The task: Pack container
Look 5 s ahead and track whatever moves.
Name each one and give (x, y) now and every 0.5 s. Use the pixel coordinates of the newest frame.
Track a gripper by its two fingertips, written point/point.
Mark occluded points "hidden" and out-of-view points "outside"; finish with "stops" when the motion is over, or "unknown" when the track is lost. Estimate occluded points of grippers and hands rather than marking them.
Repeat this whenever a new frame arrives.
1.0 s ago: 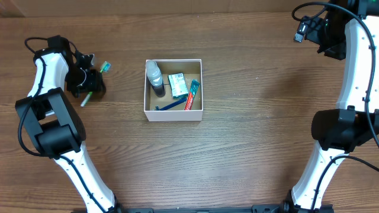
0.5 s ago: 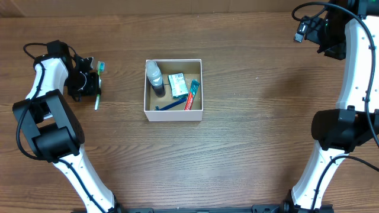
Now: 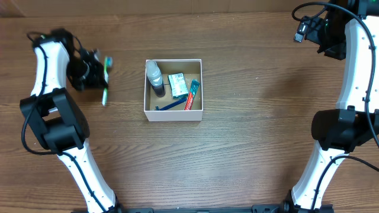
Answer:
green toothbrush: (106, 81) (112, 31) (165, 54) (175, 106) stops
robot's left gripper: (106, 86)/(106, 86) (116, 41)/(116, 41) (170, 61)/(170, 61) (167, 100)/(169, 102) (167, 97)/(176, 109) (125, 69)/(160, 94) (72, 142)/(116, 144) (144, 133)/(170, 137) (136, 132)/(163, 129) (119, 122)/(149, 127) (107, 125)/(139, 128)

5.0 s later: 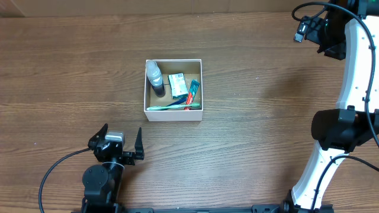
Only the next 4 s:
robot's left gripper: (107, 125)/(139, 128) (98, 124)/(132, 127) stops
robot's right gripper: (295, 41)/(325, 53) (295, 41)/(325, 53) (295, 41)/(325, 53) (279, 32)/(314, 41) (294, 59)/(340, 60) (307, 67)/(351, 63) (282, 108)/(318, 102) (268, 118)/(300, 113) (267, 121)/(297, 118)

